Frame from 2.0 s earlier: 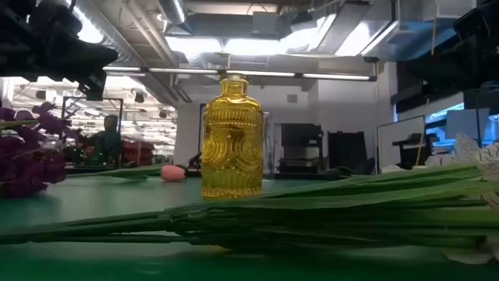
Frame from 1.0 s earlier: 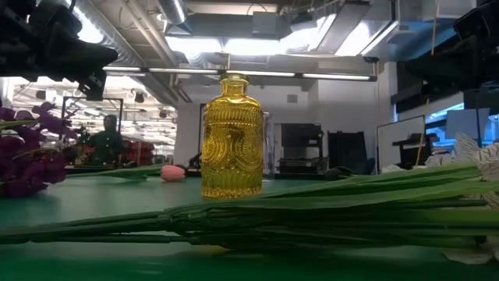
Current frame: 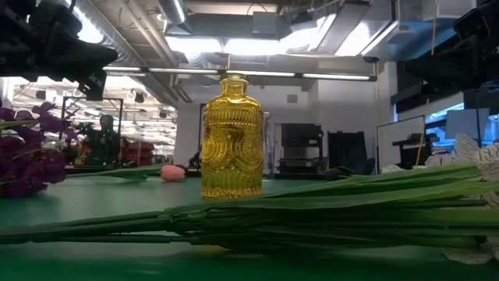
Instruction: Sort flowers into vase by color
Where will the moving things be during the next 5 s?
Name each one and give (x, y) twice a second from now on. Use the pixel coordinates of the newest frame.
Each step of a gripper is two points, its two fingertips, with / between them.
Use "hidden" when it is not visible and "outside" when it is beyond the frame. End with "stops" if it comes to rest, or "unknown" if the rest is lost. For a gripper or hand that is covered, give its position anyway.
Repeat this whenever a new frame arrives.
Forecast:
robot's right gripper: (405, 64)/(405, 64) (405, 64)/(405, 64) (405, 64)/(405, 64) (405, 64)/(405, 64) (405, 64)/(405, 64) (405, 64)/(405, 64) (405, 63)/(405, 64) (405, 54)/(404, 55) (405, 28)/(404, 29) (389, 22)/(388, 23) (371, 45)/(370, 46)

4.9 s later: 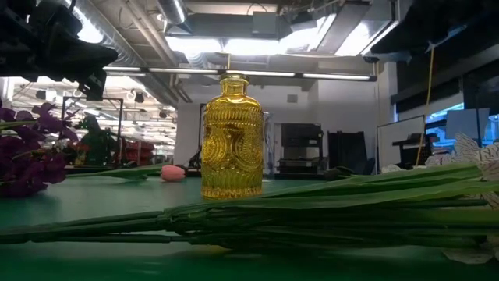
black tulip: (370, 175) (370, 175) (370, 175) (370, 175) (370, 175) (370, 175) (370, 175) (370, 175) (369, 174) (364, 156) (346, 67)
robot's right gripper: (370, 44)/(370, 45) (371, 68)/(371, 68) (394, 117)/(392, 118) (381, 134)/(386, 134) (372, 154)/(381, 154) (373, 173)/(381, 171) (372, 174)/(381, 173) (375, 181)/(384, 182) (380, 182)/(381, 182) (366, 151)/(366, 151) (335, 51)/(335, 51)

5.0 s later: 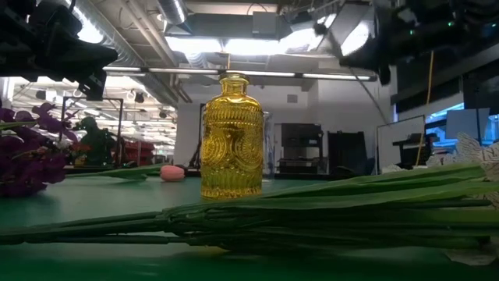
black tulip: (348, 69) (318, 37) (286, 40) (266, 45) (262, 53) (258, 63) (257, 72) (257, 78) (255, 90) (254, 95) (254, 95)
robot's right gripper: (337, 56)/(337, 56) outside (274, 5)/(274, 5) (258, 34)/(258, 34) (257, 37)/(257, 37) (254, 63)/(255, 64) (254, 66)/(255, 67) (253, 66)/(256, 73) (256, 81)/(260, 90) (295, 54)/(296, 65) (330, 81)/(327, 92)

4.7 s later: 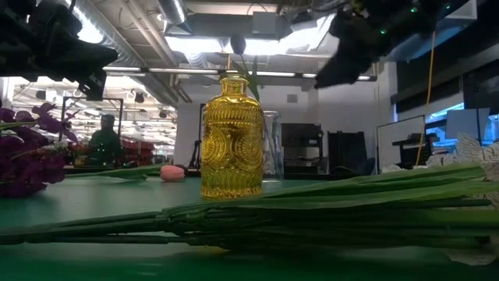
black tulip: (150, 172) (150, 172) (150, 172) (150, 172) (150, 172) (150, 172) (150, 172) (150, 172) (150, 170) (151, 165) (152, 160)
robot's left gripper: (114, 55)/(114, 55) (114, 55)/(114, 55) (114, 55)/(114, 55) (116, 11)/(116, 11) (132, 85)/(132, 85) (135, 107)/(135, 107) (145, 130)/(149, 130) (123, 160)/(129, 162) (130, 166)/(136, 168) (127, 174)/(133, 176) (126, 175)/(126, 175)
robot's right gripper: (313, 72)/(312, 82) (330, 76)/(326, 85) (331, 85)/(326, 92) (322, 71)/(318, 80) (319, 64)/(314, 73) (316, 58)/(311, 67) stops

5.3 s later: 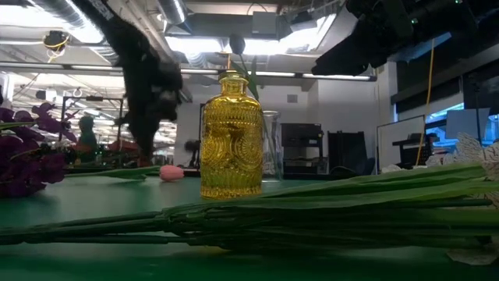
black tulip: (153, 157) (171, 68) (196, 7) (237, 10) (254, 27) (255, 39) (255, 51) (256, 62) (257, 73) (258, 84) (260, 86)
clear glass vase: (270, 146) (270, 146) (270, 146) (270, 146) (269, 146) (265, 146) (262, 146) (260, 146) hidden hidden hidden
robot's left gripper: (149, 153)/(149, 153) (186, 44)/(186, 44) outside outside (255, 11)/(255, 11) (258, 32)/(258, 32) (259, 50)/(259, 50) (258, 62)/(259, 61) (255, 72)/(256, 71) (254, 72)/(258, 70) (232, 45)/(237, 41)

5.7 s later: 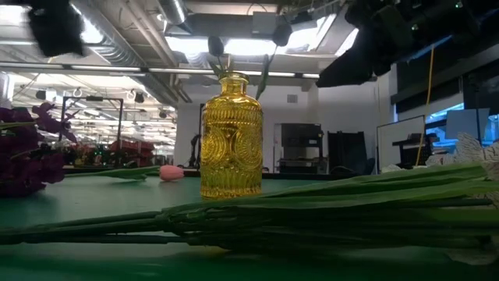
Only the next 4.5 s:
purple flower bunch: (23, 152) (23, 152) (23, 152) (23, 153) (19, 155) (23, 124) (65, 45) (135, 14) (177, 4) hidden
robot's left gripper: (86, 56)/(78, 32) outside outside outside outside outside (35, 21)/(35, 20) outside outside outside

